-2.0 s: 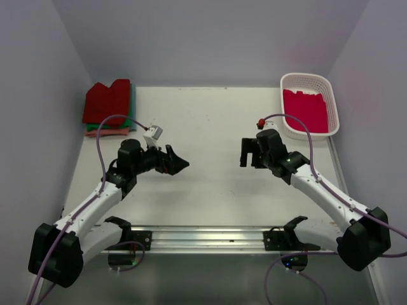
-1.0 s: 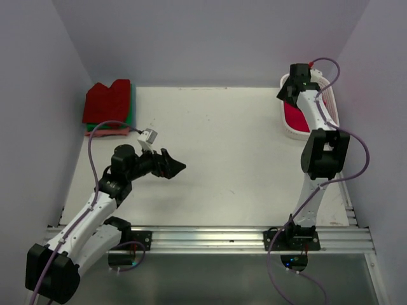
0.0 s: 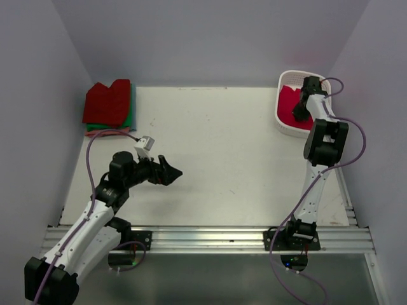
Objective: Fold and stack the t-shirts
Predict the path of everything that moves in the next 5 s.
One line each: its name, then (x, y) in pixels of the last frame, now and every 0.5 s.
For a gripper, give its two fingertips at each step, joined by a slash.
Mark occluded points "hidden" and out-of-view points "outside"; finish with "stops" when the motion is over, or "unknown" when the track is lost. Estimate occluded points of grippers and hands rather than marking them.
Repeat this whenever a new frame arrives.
crimson t-shirt: (299, 109) (298, 110) (274, 116) (227, 143) (200, 176) (182, 199) (182, 199) (183, 198) (189, 192) (189, 167) (196, 140)
robot's left gripper: (166, 168)/(181, 172) (166, 167)/(181, 172) (166, 168)/(180, 172) (163, 165)/(178, 169) (158, 163)/(175, 165) (162, 175)/(178, 174) (161, 175)/(178, 174) (170, 191)/(188, 191) (187, 181)/(187, 181) (190, 132)/(190, 132) (195, 108)/(195, 108)
robot's right gripper: (297, 120)/(297, 120) (303, 112)/(303, 112) (290, 94)/(290, 94) (231, 141)/(234, 139) (233, 157)/(248, 155) (264, 139)/(264, 139) (271, 130)/(271, 130) (273, 126)/(273, 126) (272, 128)/(272, 128) (232, 153)/(232, 153) (213, 182)/(213, 182)

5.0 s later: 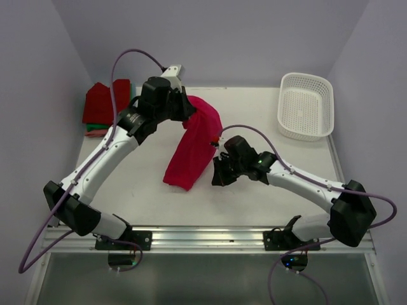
crimson t-shirt: (195, 142) (207, 156) (218, 178) (224, 190) (224, 190) (223, 189) (206, 163) (203, 157) (203, 135) (200, 137) (198, 147)
robot's left gripper: (195, 109)/(195, 109) (229, 169)/(229, 169) (220, 188)/(237, 203) (189, 159)/(207, 162) (199, 165)/(210, 169) (203, 167)/(203, 167) (201, 141)/(201, 141) (200, 129)/(200, 129) (200, 81)/(200, 81) (191, 94)/(191, 94) (175, 100)/(175, 100)
robot's right gripper: (213, 183)/(213, 183) (263, 135)/(267, 136) (266, 130)/(284, 134) (264, 139)/(277, 141) (267, 145)/(274, 146) (269, 150)/(270, 151) (224, 166)/(226, 166) (206, 151)/(215, 150) (225, 142)/(236, 141) (217, 172)/(226, 171) (228, 181)/(229, 181)

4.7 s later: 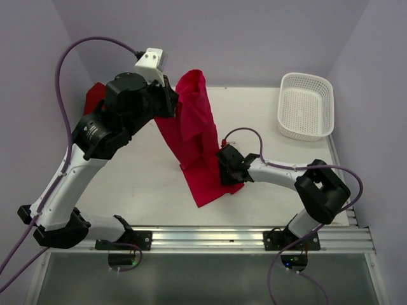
crimson t-shirt: (198, 138) (198, 154) (198, 171) (211, 178) (215, 180) stops
robot's left gripper: (179, 95)/(179, 95) (172, 104)/(172, 104) (150, 157)/(150, 157) (154, 194)/(155, 193) (155, 195)/(174, 187) (164, 187)/(181, 179) (154, 196)/(173, 188) (153, 197)/(172, 190) (152, 201)/(169, 195) (159, 198)/(162, 197) (160, 181)/(160, 181)
robot's right gripper: (224, 182)/(232, 181) (230, 181)/(230, 181) (245, 158)/(245, 158) (265, 148)/(265, 148) (264, 147)/(264, 147) (264, 148)/(264, 148) (264, 150)/(264, 150) (261, 151)/(261, 151) (262, 151)/(262, 151) (262, 151)/(262, 151) (260, 151)/(274, 152)

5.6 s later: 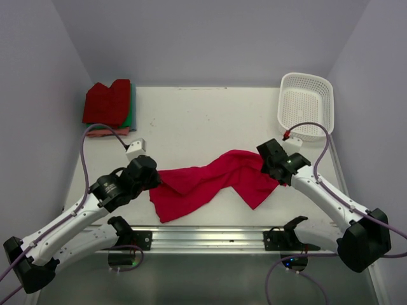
crimson t-shirt: (216, 182) (216, 182) (216, 182) (216, 182) (216, 182) (216, 182) (216, 182) (216, 180) (201, 171) (201, 196) (215, 215)
robot's left gripper: (159, 175)/(159, 175) (158, 173)/(158, 173) (158, 175)/(158, 175) (159, 175)/(159, 175) (159, 176)/(159, 176) (159, 176)/(159, 176) (159, 176)/(159, 176) (157, 171)/(157, 171) (136, 128)/(136, 128) (61, 182)/(61, 182) (72, 119)/(72, 119)
robot's right gripper: (271, 169)/(287, 175) (286, 175)/(294, 184) (284, 178)/(289, 183) (280, 175)/(286, 182) (280, 178)/(288, 186) (280, 181)/(286, 188) (284, 180)/(284, 180) (286, 163)/(286, 163) (293, 120)/(293, 120) (334, 180)/(334, 180) (317, 113)/(317, 113)

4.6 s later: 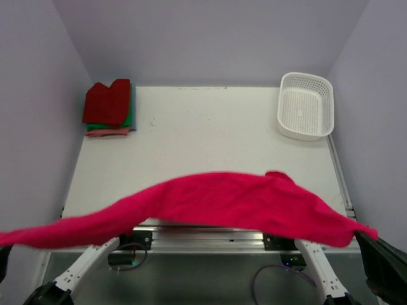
crimson t-shirt: (203, 206) (217, 217) (200, 194) (200, 190) (201, 174) (206, 159) (209, 156) (209, 156) (209, 156) (209, 156) (205, 157)
white perforated basket: (306, 106) (306, 106) (306, 106) (306, 106) (306, 106) (312, 108) (316, 109) stops
robot's left gripper: (5, 234)/(5, 234) (113, 108)/(113, 108) (131, 123)/(131, 123) (134, 117)/(134, 117) (146, 99)/(146, 99) (151, 90)/(151, 90) (151, 92)/(151, 92) (149, 89)/(165, 87) (181, 138)/(181, 138) (170, 163)/(170, 163) (157, 168)/(157, 168)
robot's right gripper: (365, 218)/(365, 218) (295, 115)/(295, 115) (278, 132)/(278, 132) (270, 126)/(270, 126) (269, 105)/(269, 105) (283, 114)/(283, 114) (281, 107)/(281, 107) (262, 106)/(278, 111) (264, 124)/(267, 125) (262, 140)/(265, 140) (242, 158)/(245, 159)

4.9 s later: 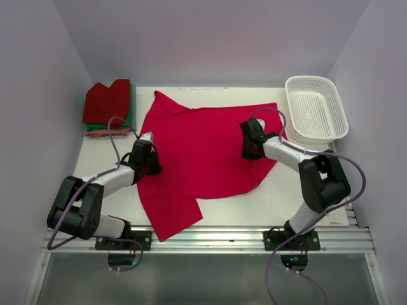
robot's left gripper: (161, 167)/(161, 167) (153, 172)/(153, 172) (153, 168)/(153, 168) (154, 168)/(154, 168) (155, 168)/(155, 168) (156, 170)/(156, 170) (164, 169)/(164, 169) (160, 172)/(160, 172) stops
robot's right gripper: (245, 156)/(249, 157) (243, 166)/(247, 166) (273, 183)/(282, 181) (266, 177)/(278, 176) (264, 171)/(270, 172) (261, 169)/(261, 169) (261, 171)/(261, 171) (275, 173)/(275, 173) (291, 175)/(295, 175) (272, 169)/(283, 171) (278, 182)/(289, 184)

